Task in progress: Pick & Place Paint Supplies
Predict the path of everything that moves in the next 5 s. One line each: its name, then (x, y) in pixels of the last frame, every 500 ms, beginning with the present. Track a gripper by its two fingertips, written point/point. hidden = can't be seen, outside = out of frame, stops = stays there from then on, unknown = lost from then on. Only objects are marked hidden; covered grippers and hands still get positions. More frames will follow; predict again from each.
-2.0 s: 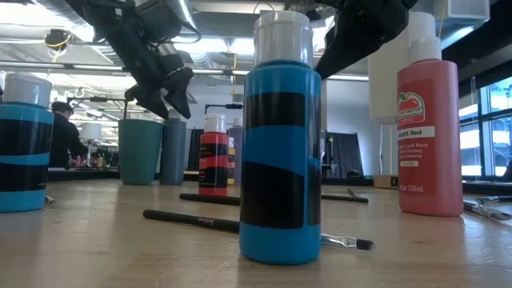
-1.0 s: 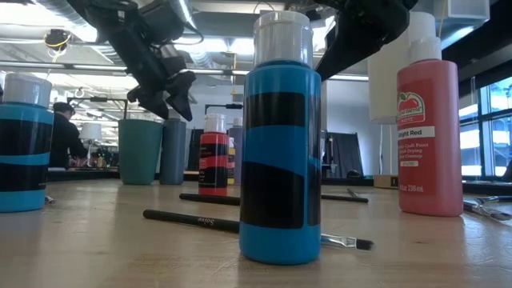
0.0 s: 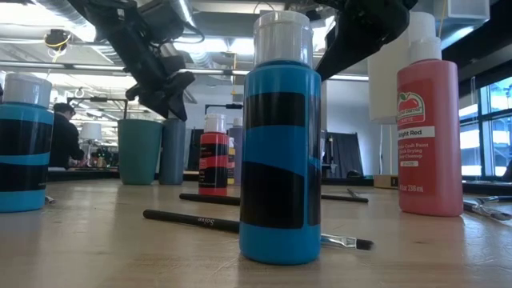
gray paint bottle: (173, 148) (173, 148) (176, 143) (179, 126) (184, 91) (188, 66) hidden hidden hidden hidden hidden
robot's left gripper: (175, 122)/(185, 122) (177, 122)/(184, 121) (179, 120)/(185, 119) (181, 100)/(187, 98) (179, 66)/(185, 63) (202, 33)/(208, 30) (249, 23)/(254, 19) (265, 68)/(270, 65) (273, 86)/(278, 83) (270, 103)/(275, 102) (270, 114)/(275, 113)
robot's right gripper: (312, 82)/(310, 85) (312, 82)/(310, 85) (312, 82)/(310, 85) (312, 82)/(310, 85) (311, 81)/(309, 84) (310, 81)/(309, 84) (310, 71)/(314, 70) (318, 57)/(322, 53) (321, 58)/(324, 53) (326, 64)/(329, 58) (328, 66)/(330, 59)

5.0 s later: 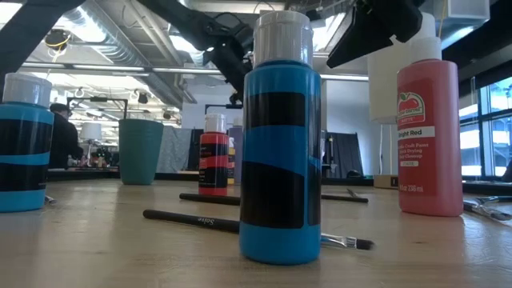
robot's left gripper: (270, 114)/(275, 113) (266, 123)/(270, 122) (266, 123)/(270, 122) (268, 123)/(272, 121) (268, 123)/(272, 121) (267, 118)/(271, 117) (265, 120)/(269, 119) (266, 123)/(270, 122) (266, 127)/(270, 126) stops

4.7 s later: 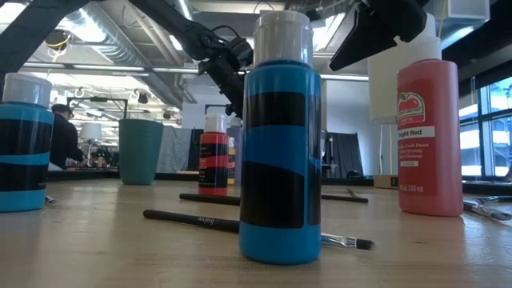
robot's left gripper: (264, 128)/(269, 127) (265, 127)/(270, 126) (269, 126)/(274, 124) (268, 127)/(275, 124) (268, 127)/(274, 125) (268, 127)/(273, 125) (269, 119)/(275, 116) (262, 92)/(270, 92) (233, 56)/(238, 45) (198, 37)/(188, 14) (178, 12)/outside

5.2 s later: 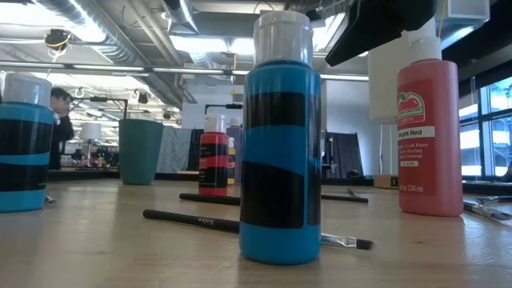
robot's left gripper: (175, 8)/outside outside (105, 9)/outside (69, 62)/outside (72, 61)/outside (72, 68)/outside (67, 68)/outside (69, 67)/outside (68, 62)/outside (60, 77)/outside (71, 74)/outside
robot's right gripper: (328, 64)/(327, 62) (328, 64)/(327, 62) (320, 60)/(318, 62) (308, 46)/(306, 50) (302, 40)/(301, 45) (294, 46)/(295, 51) (288, 44)/(291, 50) (290, 45)/(291, 51) (290, 41)/(289, 49) stops

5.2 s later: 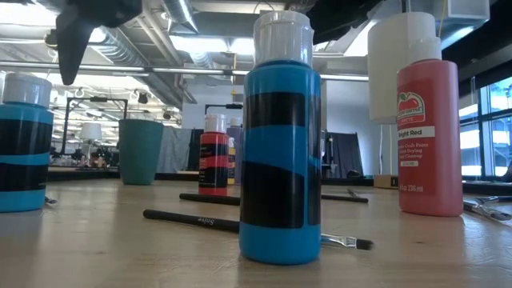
robot's left gripper: (69, 81)/outside (71, 81)/outside (76, 84)/outside (77, 83)/outside (77, 83)/outside (77, 83)/outside (77, 84)/outside (69, 96)/outside (69, 96)/outside (70, 97)/outside (71, 107)/outside

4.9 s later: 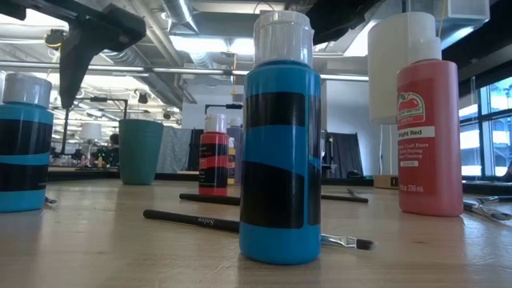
blue paint bottle with black label: (22, 144) (22, 144) (22, 144) (7, 144) (18, 127) (54, 78) (110, 39) (182, 32) (215, 65) (226, 104) (228, 129)
robot's left gripper: (70, 105)/outside (65, 117)/outside (59, 116)/outside (41, 129)/outside (38, 130)/outside (79, 76)/(46, 71) (122, 27)/(100, 21) (190, 22)/(180, 20) (223, 61)/(219, 59) (228, 104)/(227, 101) (229, 120)/(228, 119)
robot's right gripper: (287, 41)/(287, 50) (288, 42)/(288, 50) (288, 42)/(288, 50) (288, 42)/(288, 50) (287, 42)/(287, 49) (294, 47)/(293, 53) (345, 6)/(340, 24) (375, 24)/(373, 41) (377, 26)/(375, 43) (379, 31)/(376, 45) (379, 31)/(376, 46)

